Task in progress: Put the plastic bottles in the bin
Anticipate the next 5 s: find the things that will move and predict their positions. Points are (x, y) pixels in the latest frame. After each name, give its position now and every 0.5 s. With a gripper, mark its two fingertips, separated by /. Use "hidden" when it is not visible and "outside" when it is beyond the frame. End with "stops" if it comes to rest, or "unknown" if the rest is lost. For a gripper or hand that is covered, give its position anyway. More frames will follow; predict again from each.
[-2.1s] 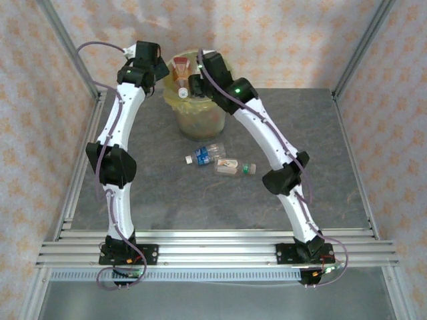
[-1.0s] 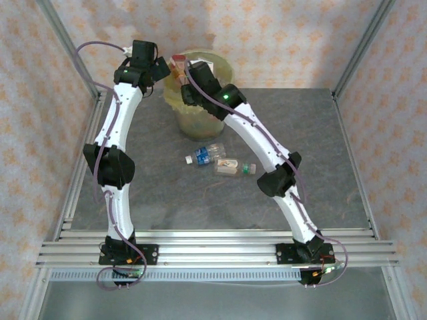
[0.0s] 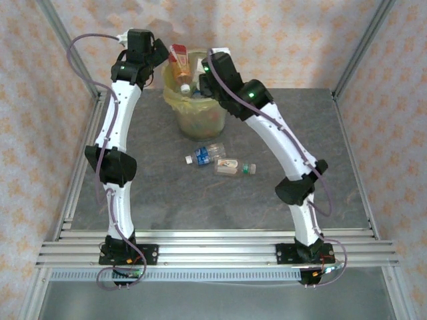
clear bottle with green neck band: (234, 167) (234, 167) (234, 167) (234, 167) (234, 167) (230, 171) (228, 173) (228, 172) (225, 141) (222, 102) (220, 72)
robot's left gripper: (137, 63)/(157, 49) (161, 65)/(175, 57) (155, 63)/(173, 56) (122, 38)/(146, 26) (114, 87)/(138, 73) (103, 105)/(127, 90) (105, 111)/(128, 95) (105, 111)/(128, 95) (105, 115)/(128, 99) (107, 117)/(130, 101) (114, 120)/(136, 105)
robot's right gripper: (206, 80)/(221, 79) (243, 108)/(259, 108) (243, 128)/(261, 128) (230, 155)/(253, 147) (226, 170)/(245, 160) (220, 179)/(236, 169) (222, 182)/(235, 174) (223, 176)/(231, 172) (230, 134)/(240, 132) (220, 61)/(231, 63) (211, 64)/(222, 67)

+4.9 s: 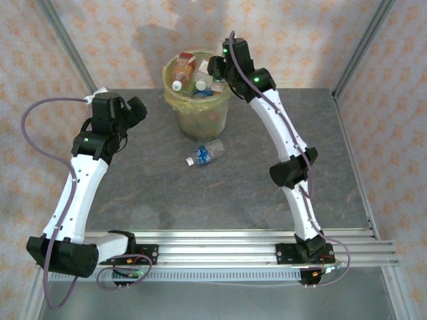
clear bottle with green neck band: (220, 71) (220, 74) (220, 76) (219, 79) (218, 82) (217, 83) stops
robot's left gripper: (113, 119)/(135, 105) (114, 120)/(136, 105) (115, 120)/(136, 105) (116, 121)/(137, 105) (116, 121)/(137, 105) (116, 121)/(137, 105) (116, 121)/(137, 106) (118, 121)/(140, 106) (150, 133)/(176, 133) (185, 150)/(207, 161) (200, 147)/(218, 159)
robot's right gripper: (213, 64)/(223, 66) (212, 70)/(222, 73) (210, 72)/(225, 76) (210, 72)/(229, 76) (213, 64)/(233, 67) (221, 66)/(230, 68) (220, 72)/(230, 73) (218, 72)/(235, 73) (233, 64)/(261, 68) (282, 99)/(311, 109) (290, 108)/(318, 120)

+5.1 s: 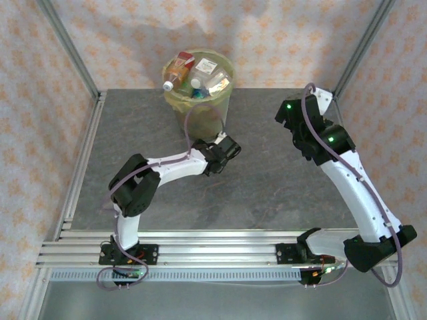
blue-label water bottle: hidden hidden hidden hidden (199, 83) (204, 59) (206, 62) (207, 66) stops
robot's left gripper: (199, 146)/(216, 158) (194, 145)/(211, 156) (199, 151)/(211, 159) (203, 154)/(214, 162) (192, 110)/(208, 115) (185, 55)/(201, 58) (190, 65)/(204, 69) (189, 68)/(209, 74) (191, 64)/(208, 67) (196, 57)/(207, 59) (194, 54)/(209, 55)
robot's right gripper: (290, 108)/(318, 121) (288, 109)/(316, 121) (286, 109)/(313, 121) (285, 109)/(313, 121) (284, 111)/(311, 123) (282, 114)/(309, 125) (275, 116)/(302, 126) (273, 115)/(299, 125) (269, 116)/(296, 125) (268, 114)/(295, 123) (265, 114)/(291, 123)

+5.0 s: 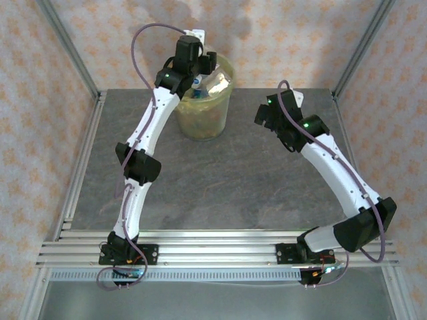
robot's left gripper: (194, 54)/(209, 55) (199, 56)/(215, 57) (193, 56)/(217, 57) (169, 40)/(194, 37) (142, 69)/(154, 64) (147, 88)/(154, 86) (150, 91)/(156, 88) (153, 88)/(159, 85) (157, 87)/(163, 85) (157, 88)/(163, 85) (128, 89)/(140, 83)

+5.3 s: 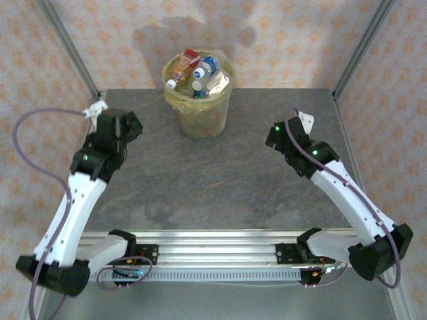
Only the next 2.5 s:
robot's left gripper: (102, 131)/(128, 117) (98, 174)/(122, 160) (106, 171)/(131, 161) (114, 163)/(138, 157) (126, 154)/(150, 151) (126, 148)/(149, 145)
robot's right gripper: (277, 134)/(304, 143) (291, 147)/(317, 156) (291, 148)/(316, 155) (284, 145)/(308, 149) (284, 145)/(308, 148) (290, 148)/(312, 153)

